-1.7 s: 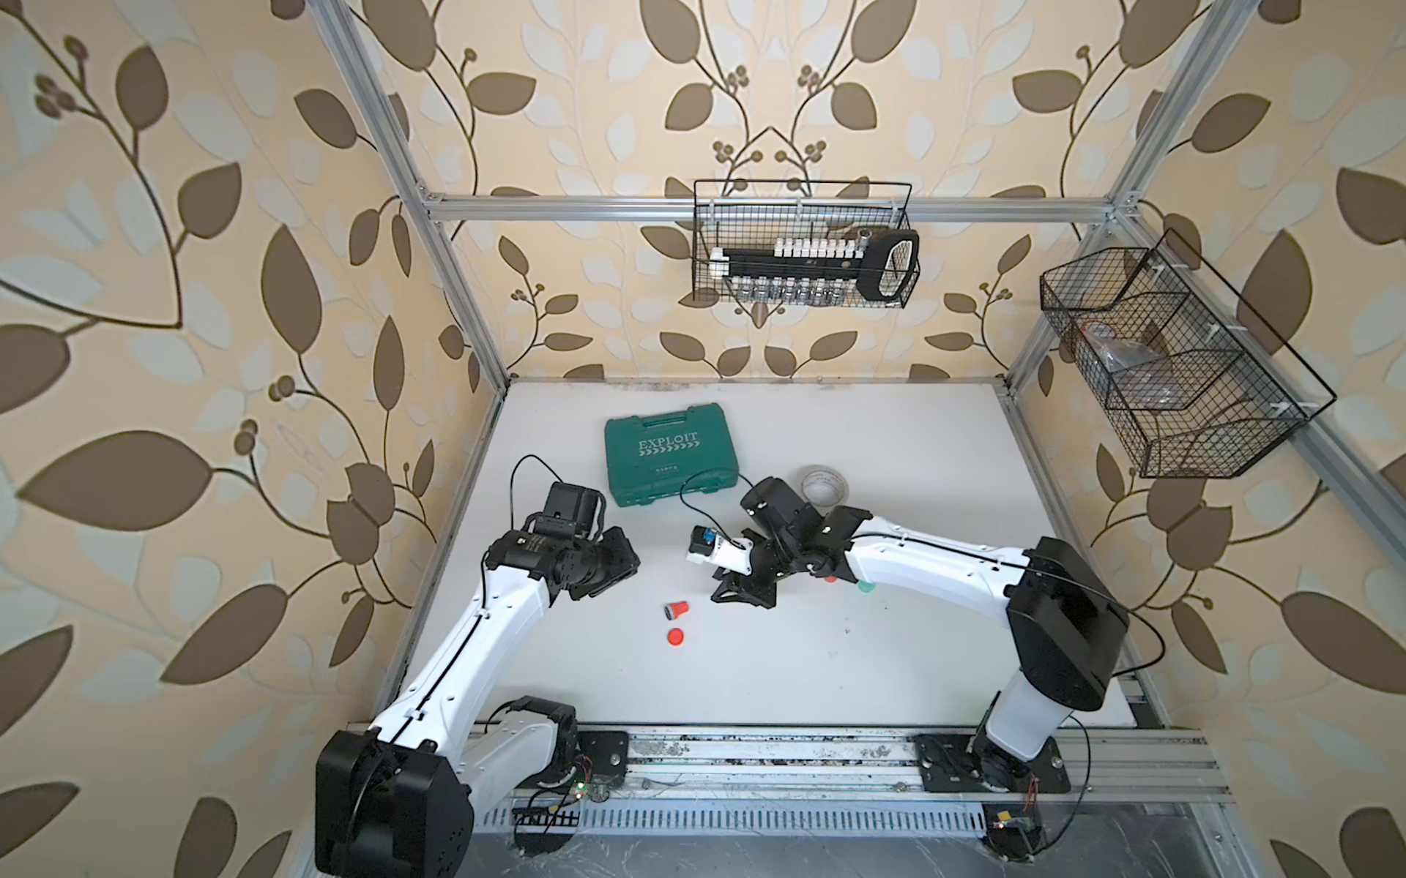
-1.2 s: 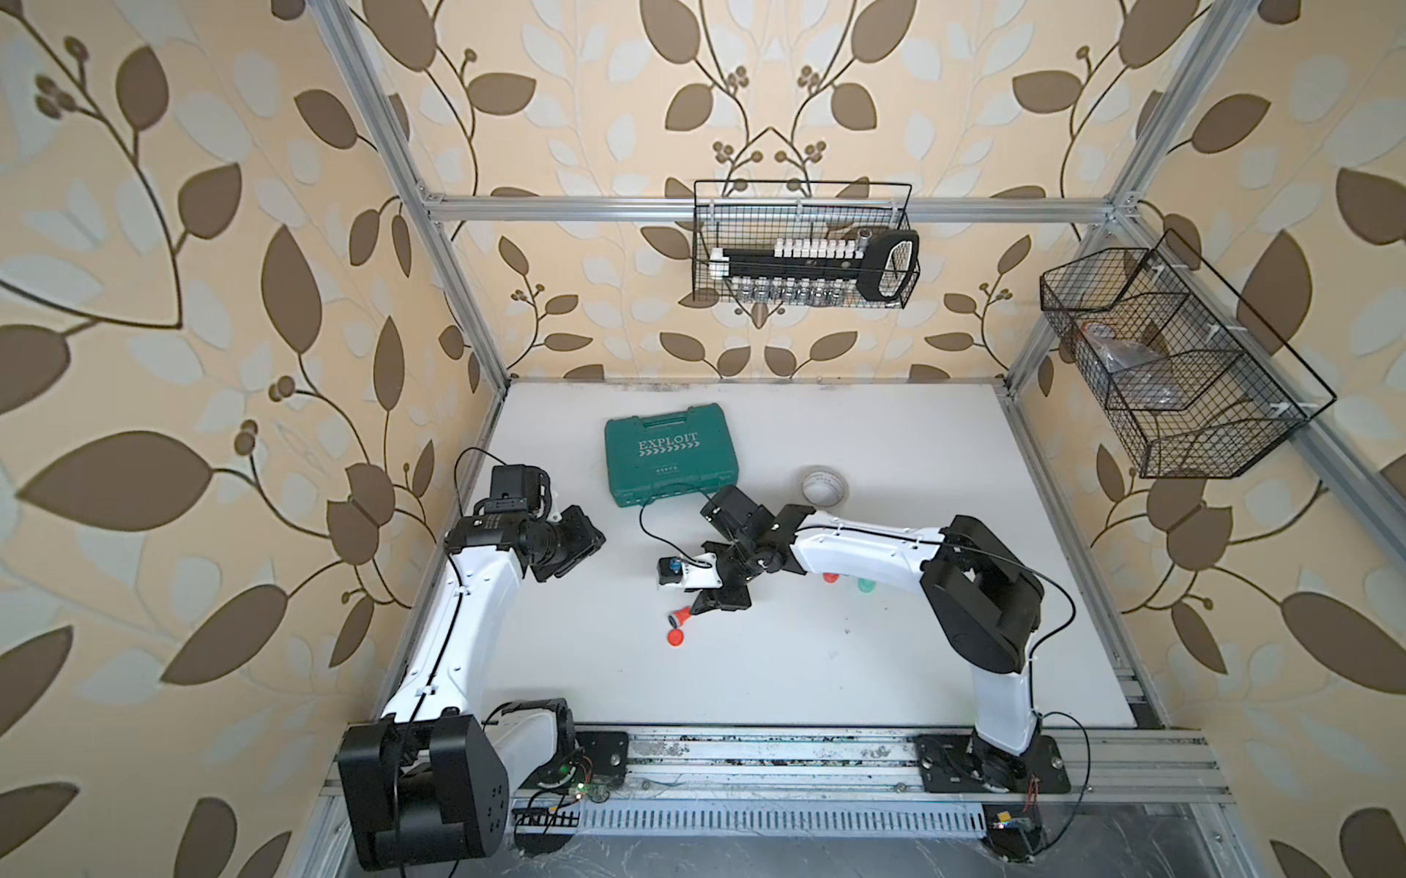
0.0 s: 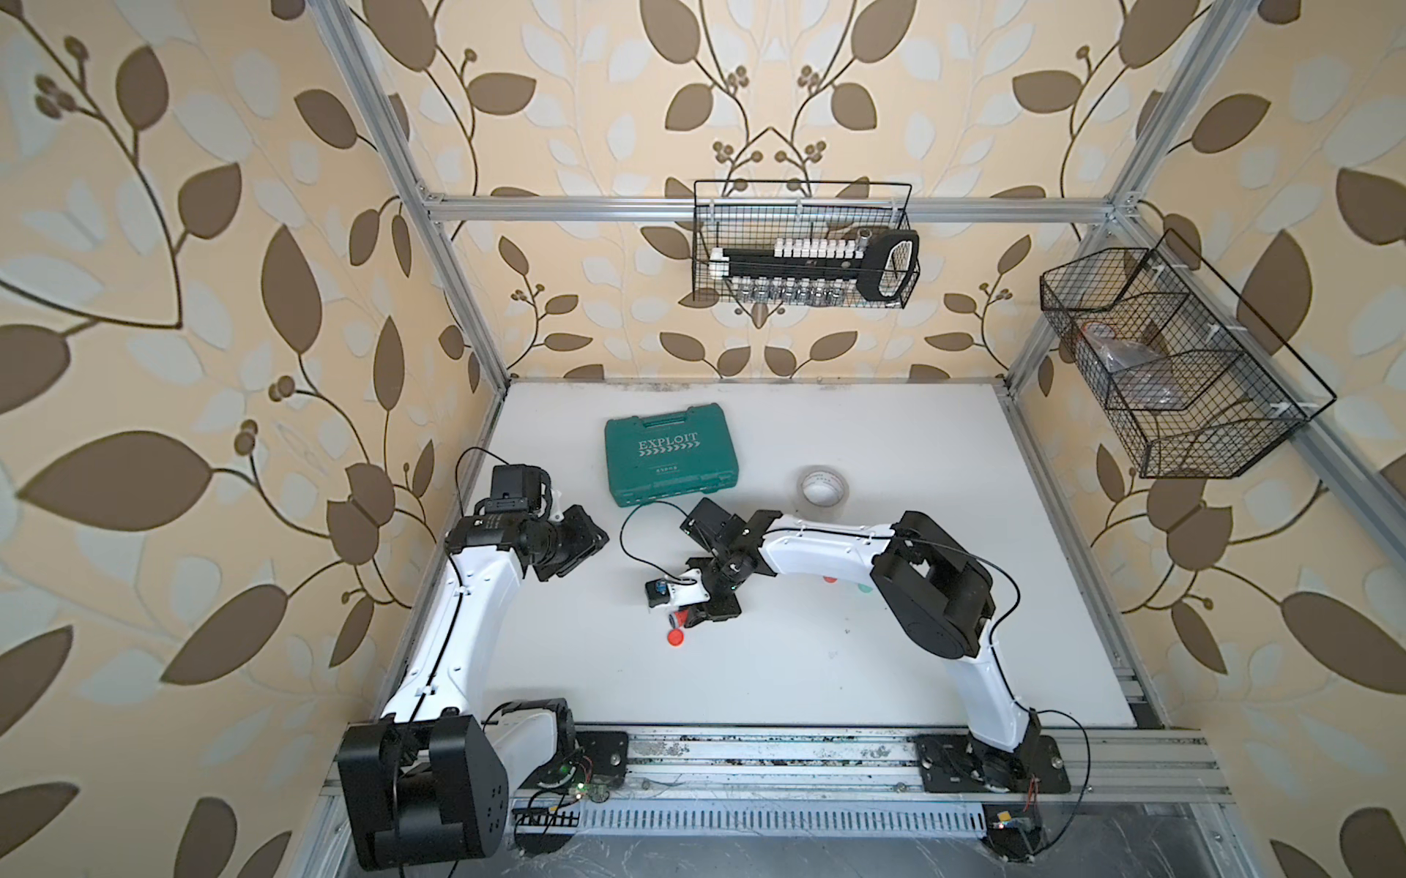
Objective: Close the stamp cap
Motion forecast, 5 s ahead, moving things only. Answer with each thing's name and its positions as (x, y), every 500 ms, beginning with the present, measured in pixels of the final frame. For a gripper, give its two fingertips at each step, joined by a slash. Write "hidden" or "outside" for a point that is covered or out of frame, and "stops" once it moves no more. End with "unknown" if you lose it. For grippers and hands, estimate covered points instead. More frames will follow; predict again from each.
small red stamp: (679, 619) (678, 616) (677, 612) (696, 588) (716, 563) (727, 548) (726, 548) (725, 547) (750, 517) stops
robot's left gripper: (589, 550)/(606, 538) (590, 550)/(607, 538) (595, 548)/(611, 536) (655, 531)/(675, 519) (700, 536)/(721, 523) (718, 552)/(737, 541) (721, 553)/(737, 543) (725, 552)/(737, 545) (745, 515)/(753, 508) (743, 502)/(745, 497) (740, 504)/(742, 499)
robot's right gripper: (687, 622)/(683, 611) (685, 619)/(682, 608) (683, 613)/(682, 608) (719, 577)/(719, 571) (742, 563)/(743, 557) (736, 555)/(738, 549) (734, 555)/(735, 549) (734, 554)/(736, 547) (758, 543)/(767, 513) (760, 548)/(766, 511) (745, 525)/(749, 494)

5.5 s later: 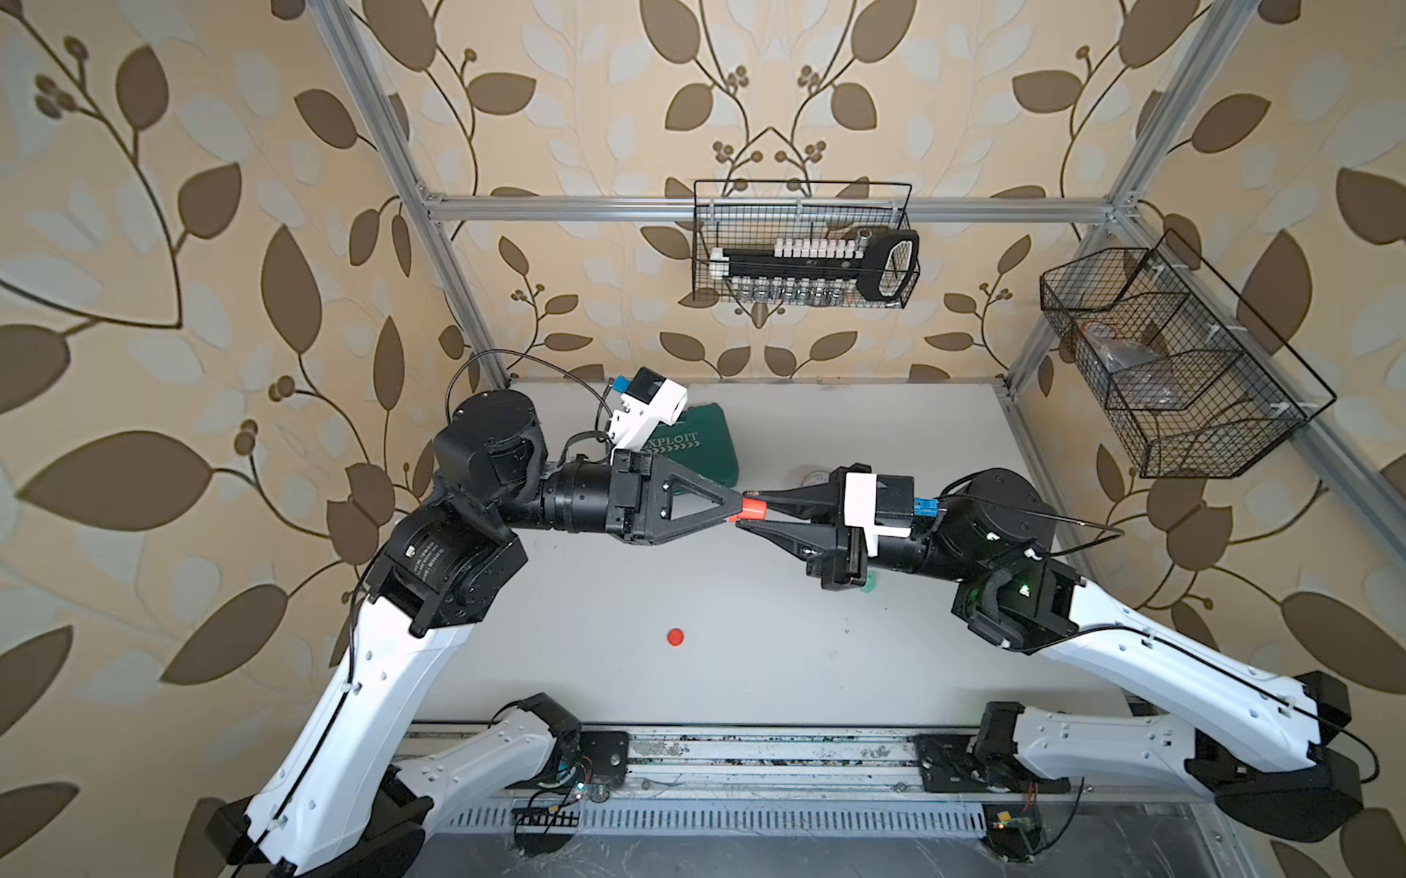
small red stamp: (749, 507) (749, 507) (749, 507) (749, 507) (748, 506) (729, 520) (696, 569) hidden hidden hidden hidden
robot's left gripper: (740, 505)/(742, 501) (741, 505)/(743, 500) (742, 504)/(744, 500) (742, 504)/(743, 500) (742, 504)/(743, 500) (689, 490)/(713, 483) (598, 517)/(622, 499) (583, 545)/(609, 528) stops
robot's right gripper: (741, 515)/(743, 500) (741, 516)/(744, 496) (741, 514)/(744, 495) (742, 513)/(744, 496) (742, 509)/(744, 499) (736, 516)/(738, 508) (690, 603)/(694, 597) (675, 639)/(680, 635) stops

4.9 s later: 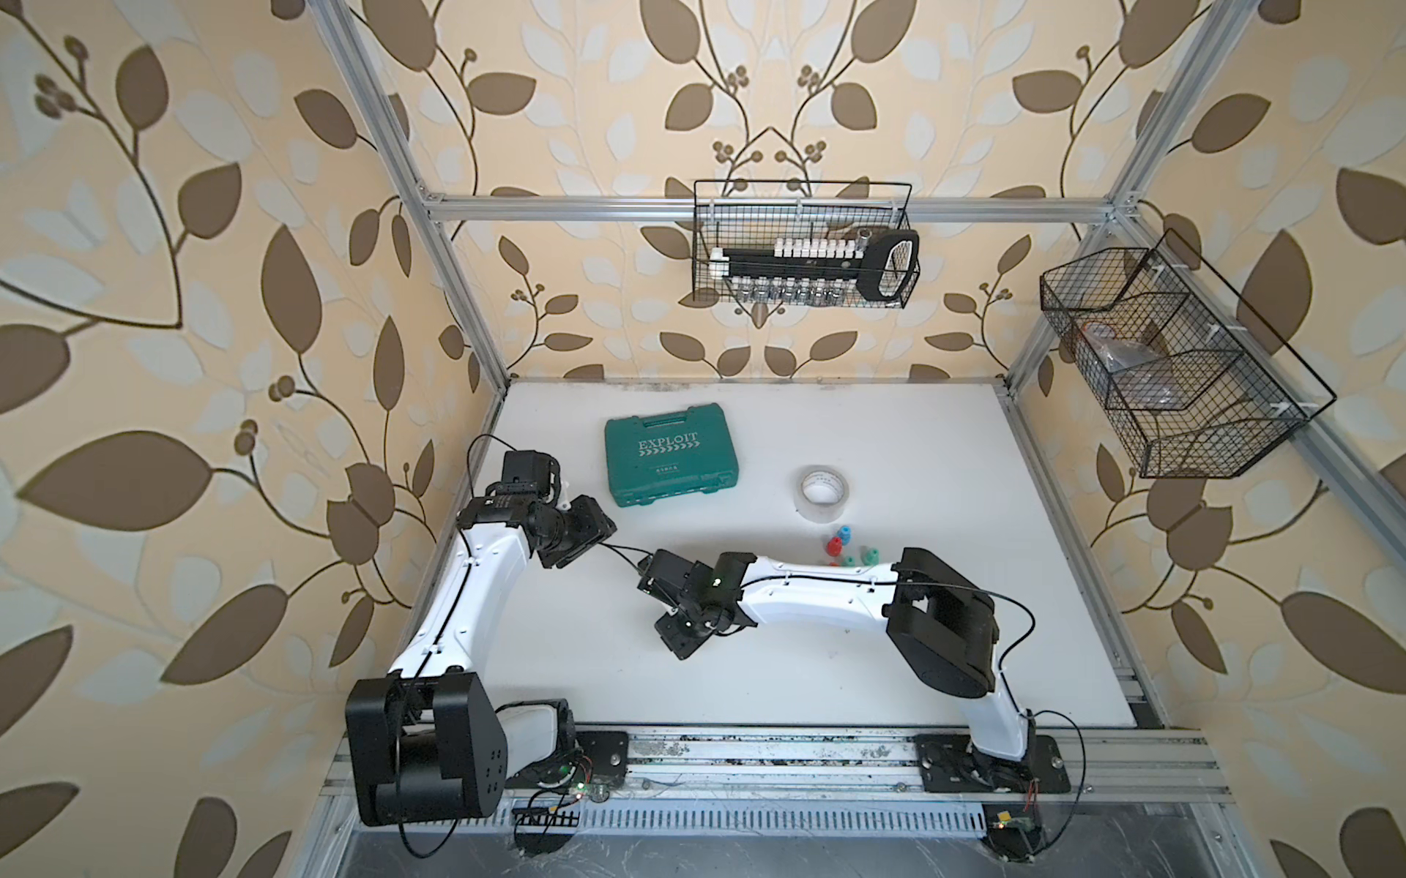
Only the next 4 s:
robot's left gripper: (588, 544)/(613, 527) (589, 544)/(614, 527) (589, 544)/(614, 527) (589, 545)/(614, 528) (590, 546)/(615, 529) (591, 547)/(615, 530) (591, 548)/(615, 531) (581, 550)/(624, 519) (546, 534)/(595, 509)
robot's right gripper: (676, 635)/(680, 631) (695, 639)/(699, 635) (728, 643)/(731, 639) (722, 643)/(725, 640) (724, 636)/(728, 633) (794, 571)/(799, 570) (802, 584)/(817, 578) (831, 517)/(880, 510) (925, 515)/(980, 521)

